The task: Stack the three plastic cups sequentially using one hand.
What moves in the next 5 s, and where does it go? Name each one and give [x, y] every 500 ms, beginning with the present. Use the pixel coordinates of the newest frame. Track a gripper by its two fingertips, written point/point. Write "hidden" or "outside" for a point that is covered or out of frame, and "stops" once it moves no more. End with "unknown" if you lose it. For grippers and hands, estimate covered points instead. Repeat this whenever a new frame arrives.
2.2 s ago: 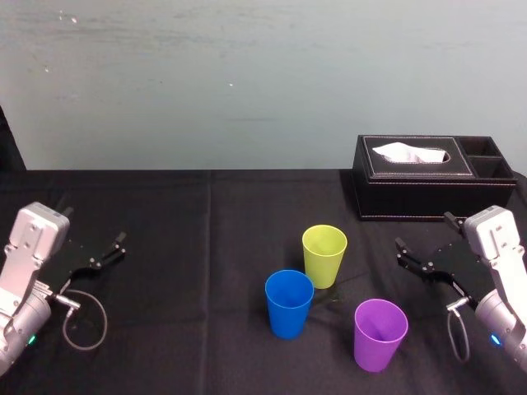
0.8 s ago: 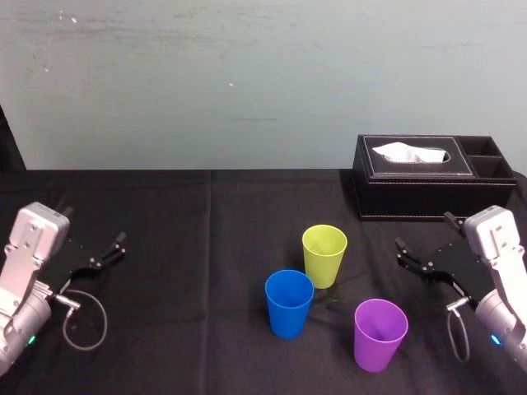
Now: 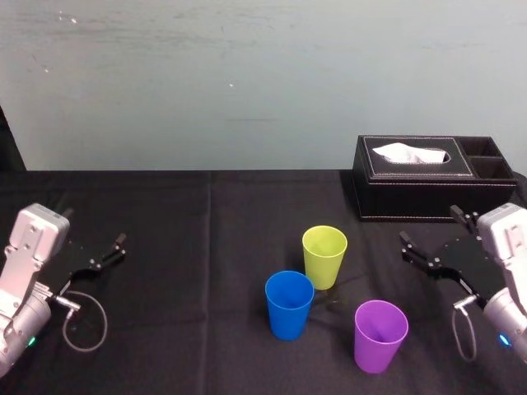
robot's right gripper: [404, 230]/[451, 207] [425, 264]/[474, 242] [442, 336]/[491, 313] [418, 379]/[462, 350] [392, 383]/[434, 351] [378, 376]/[419, 342] [370, 363]/[411, 332] [362, 353]/[403, 325] [359, 345]/[401, 319] [355, 341]/[396, 314] [354, 334]/[395, 308]

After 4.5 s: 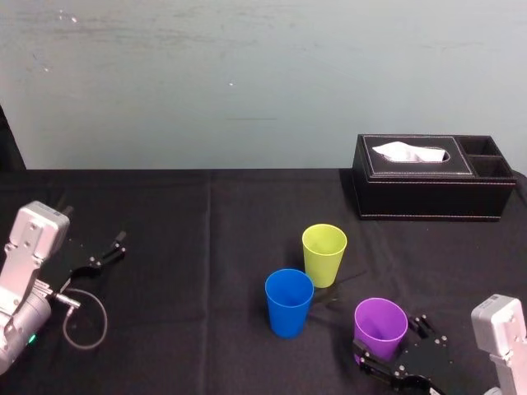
purple plastic cup: [380, 334] [379, 334] [378, 333] [378, 332] [379, 324] [372, 287] [365, 250] [356, 225] [346, 219] [335, 212] [329, 214]
robot's right gripper: [355, 341]/[396, 314] [354, 334]/[395, 308] [350, 332]/[392, 306] [348, 331]/[389, 306] [351, 329]/[386, 307] [351, 315]/[382, 296] [345, 256]/[377, 236] [326, 213]/[357, 194] [314, 205]/[344, 187] [309, 206]/[338, 189] [305, 211]/[334, 194]

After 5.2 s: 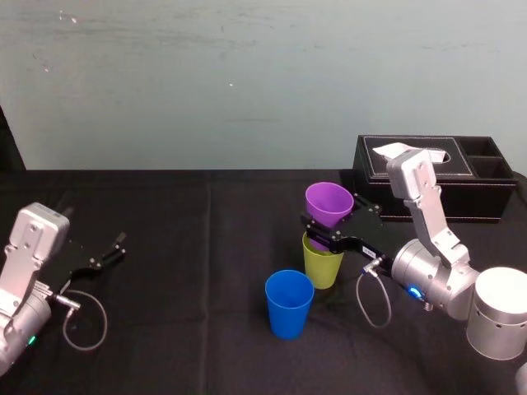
purple plastic cup: [328, 216] [325, 219] [325, 222] [325, 249] stops
robot's right gripper: [304, 212]/[332, 195] [301, 217]/[329, 199] [300, 217]/[331, 198] [298, 219]/[336, 196] [304, 212]/[344, 187] [331, 276]/[371, 246] [323, 345]/[359, 314] [291, 341]/[327, 309] [272, 334]/[308, 303] [269, 326]/[306, 296] [271, 317]/[309, 289]

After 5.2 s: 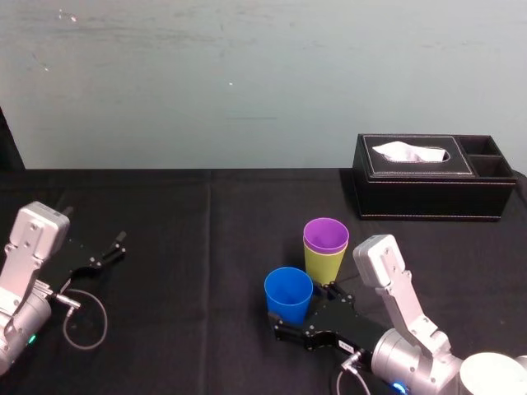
blue plastic cup: [288, 300] [288, 300] [288, 300] [289, 293] [296, 264] [313, 222] [332, 203] [336, 206] [333, 210] [331, 214] [328, 232]
robot's right gripper: [270, 314]/[308, 286] [266, 312]/[304, 285] [268, 310]/[301, 287] [271, 306]/[298, 286] [277, 273]/[305, 253] [295, 222]/[324, 205] [317, 206]/[346, 191] [318, 208]/[347, 194] [316, 215]/[344, 201] [314, 218]/[342, 205] [310, 221]/[349, 202]

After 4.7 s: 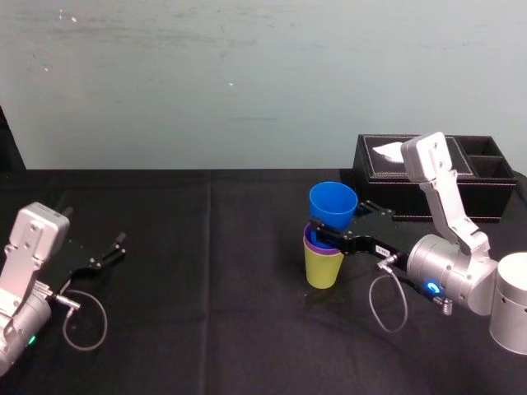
blue plastic cup: [332, 215] [326, 244] stops
robot's right gripper: [313, 219]/[343, 204] [310, 221]/[349, 202] [337, 193]/[380, 178] [381, 224]/[427, 218] [374, 258]/[418, 253] stops

